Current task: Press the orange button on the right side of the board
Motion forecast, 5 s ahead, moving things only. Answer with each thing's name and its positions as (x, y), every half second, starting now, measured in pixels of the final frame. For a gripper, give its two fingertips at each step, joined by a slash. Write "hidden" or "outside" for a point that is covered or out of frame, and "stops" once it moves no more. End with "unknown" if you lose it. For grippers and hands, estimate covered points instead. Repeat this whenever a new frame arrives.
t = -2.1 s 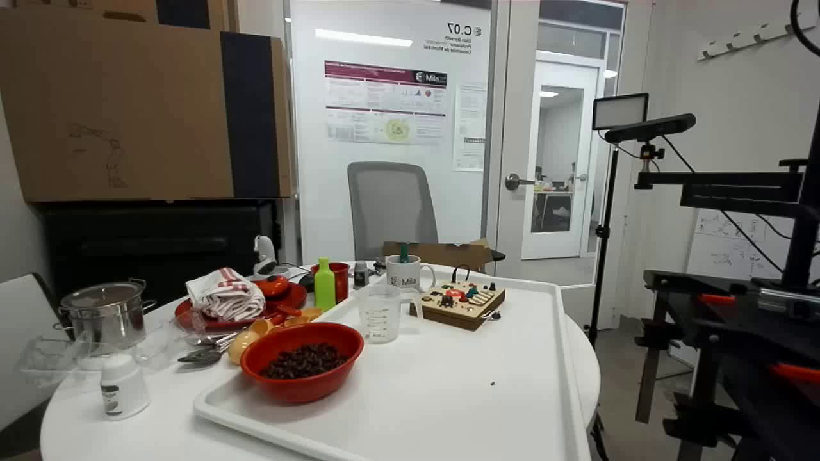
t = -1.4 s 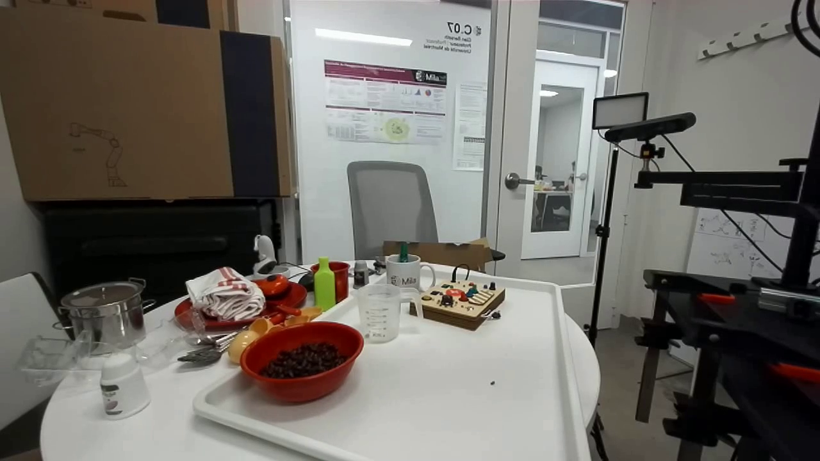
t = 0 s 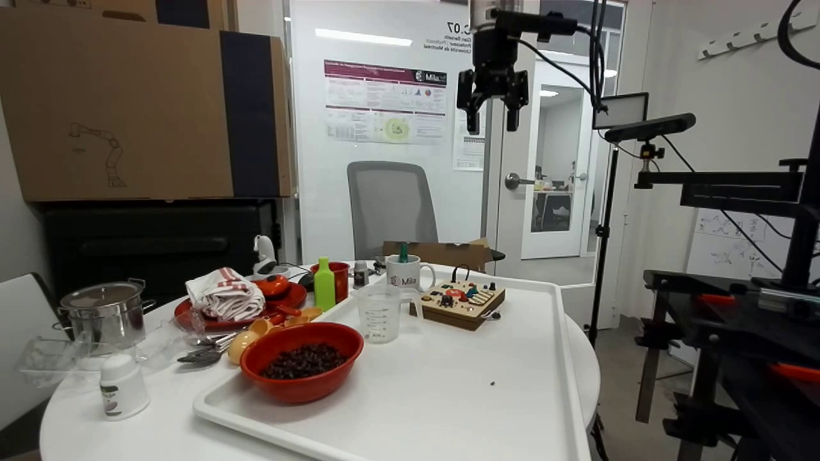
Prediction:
gripper: (510, 131)/(475, 135) (515, 179)/(478, 184) (510, 182)/(473, 187) (505, 195)/(472, 198) (518, 230)/(491, 233) (504, 248)/(494, 250) (489, 250)/(489, 250) (489, 253)/(488, 254) (485, 266)/(485, 266) (477, 272)/(477, 273) (473, 276)/(472, 276)

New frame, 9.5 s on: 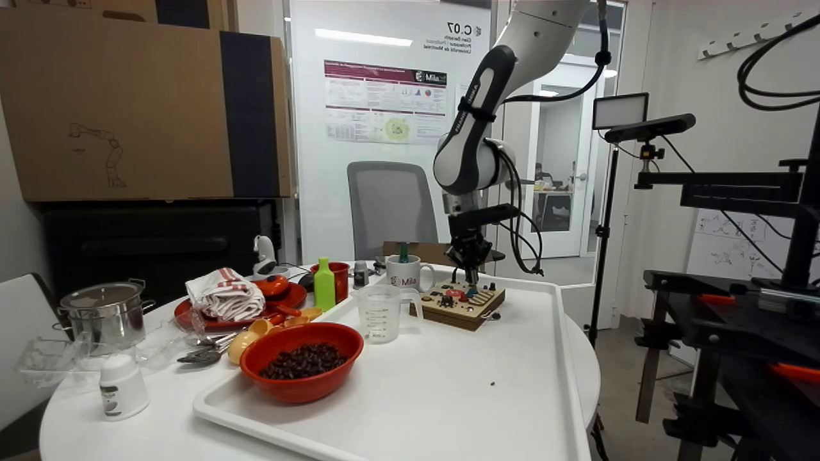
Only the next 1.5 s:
gripper: (475, 283)/(474, 284) (472, 284)/(471, 284) (470, 282)/(470, 282) (458, 241)/(457, 241)

